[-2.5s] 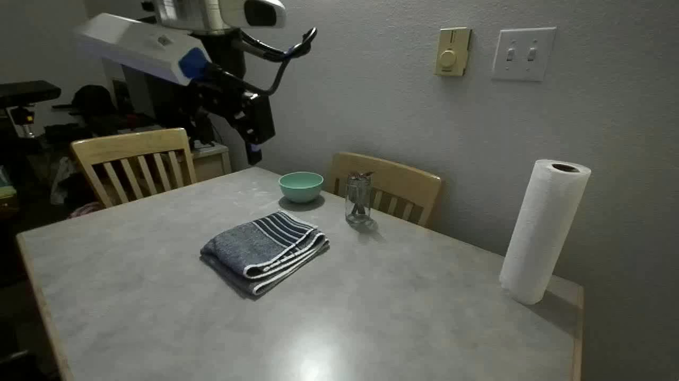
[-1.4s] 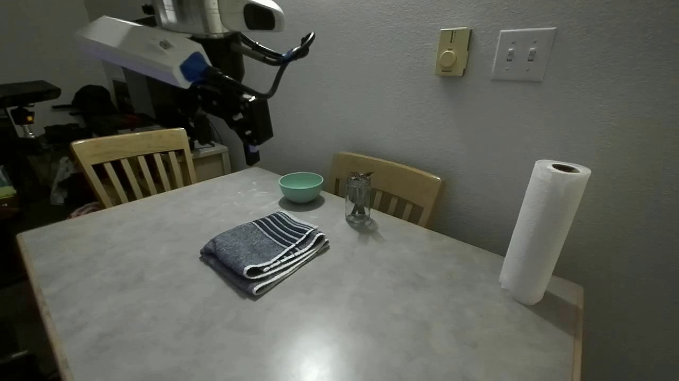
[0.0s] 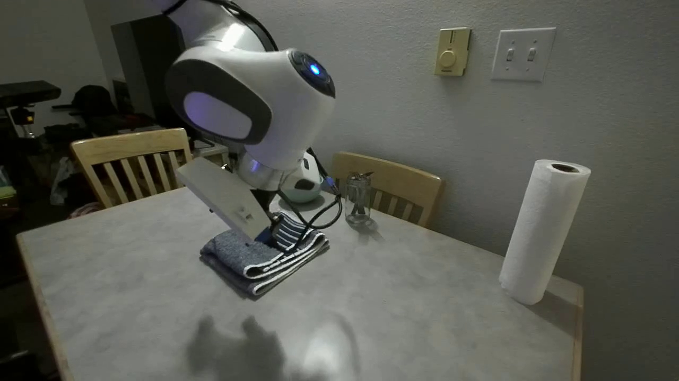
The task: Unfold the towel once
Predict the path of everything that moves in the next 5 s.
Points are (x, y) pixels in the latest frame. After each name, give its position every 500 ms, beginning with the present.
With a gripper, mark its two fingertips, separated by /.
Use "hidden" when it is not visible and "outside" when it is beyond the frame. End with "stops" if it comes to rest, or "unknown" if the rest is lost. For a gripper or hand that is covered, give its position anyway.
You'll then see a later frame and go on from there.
gripper: (250, 243)/(216, 213) (249, 249)/(216, 219) (240, 267)/(214, 233) (238, 290)/(224, 250) (238, 290)/(233, 249) (245, 285)/(241, 245) (241, 275)/(238, 235) (241, 267)/(237, 227) (242, 269)/(239, 228) (243, 272)/(241, 231) (245, 277)/(243, 236)

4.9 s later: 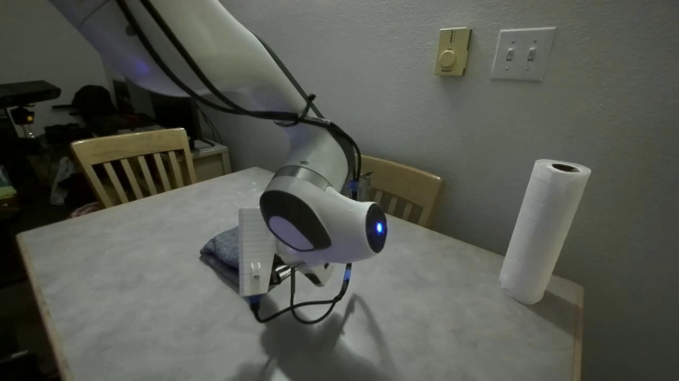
gripper: (244, 277)/(243, 236) (256, 269)/(251, 230) (260, 266)/(252, 228) (254, 273)/(250, 234) (256, 273)/(253, 234) (255, 281)/(254, 241) (261, 279)/(255, 241) (263, 276)/(254, 240) (260, 272)/(254, 248) (256, 264)/(254, 259) (247, 253)/(247, 252)

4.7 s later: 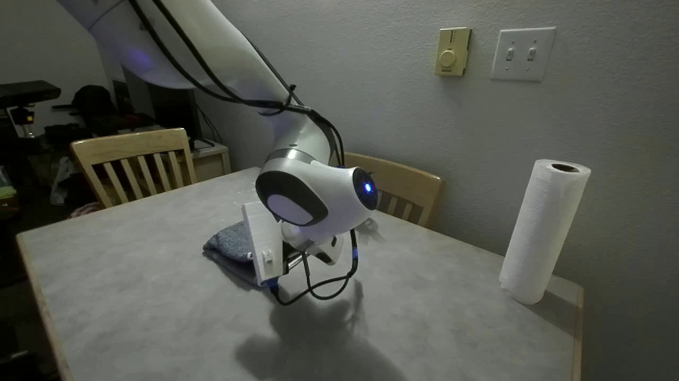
blue-gray towel with white trim: (266, 248) (263, 248) (260, 248) (250, 252) (250, 251) (250, 251) (249, 249) (247, 245) (245, 243) (241, 241) (235, 242)
gripper: (255, 262)/(255, 260) (242, 246)/(242, 245) (233, 239)/(233, 238) (226, 250)/(225, 249) (233, 242)/(232, 241) (232, 231)/(230, 230) (224, 220)/(223, 219) (215, 213)/(214, 213) (207, 209)/(206, 209) (191, 212)/(190, 211) (188, 214)/(187, 214)

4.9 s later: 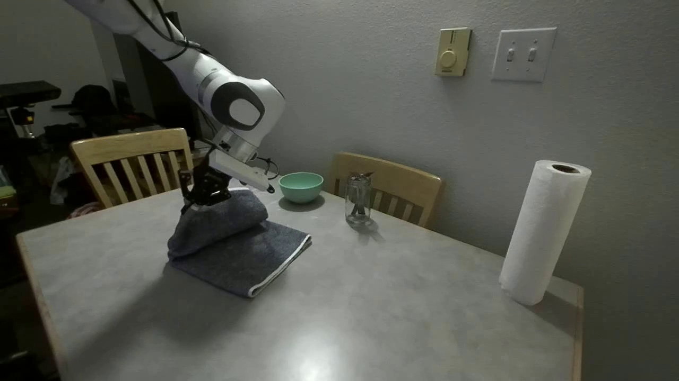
blue-gray towel with white trim: (236, 242) (234, 242) (232, 242) (230, 242) (229, 243) (228, 243) (226, 244) (224, 246) (223, 246) stops
gripper: (187, 215)/(186, 214) (188, 207)/(186, 207) (182, 203)/(181, 203) (175, 202)/(173, 201) (175, 205)/(173, 204) (170, 206)/(168, 206) (161, 206)/(160, 205) stops

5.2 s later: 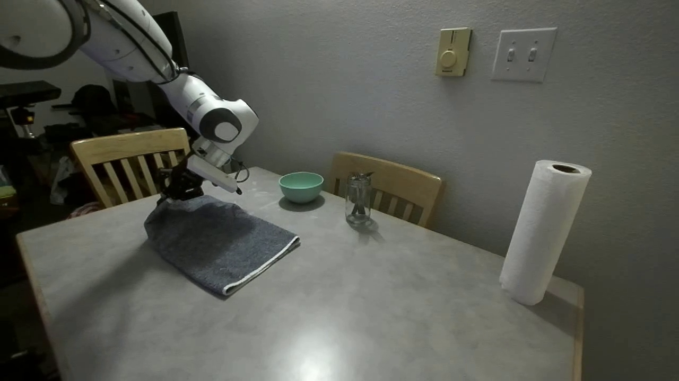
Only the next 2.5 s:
gripper: (162, 206)/(160, 206) (172, 203)/(155, 195) (183, 193)/(153, 179) (191, 183)/(159, 166) (187, 163)/(156, 148) (183, 159)/(151, 144)

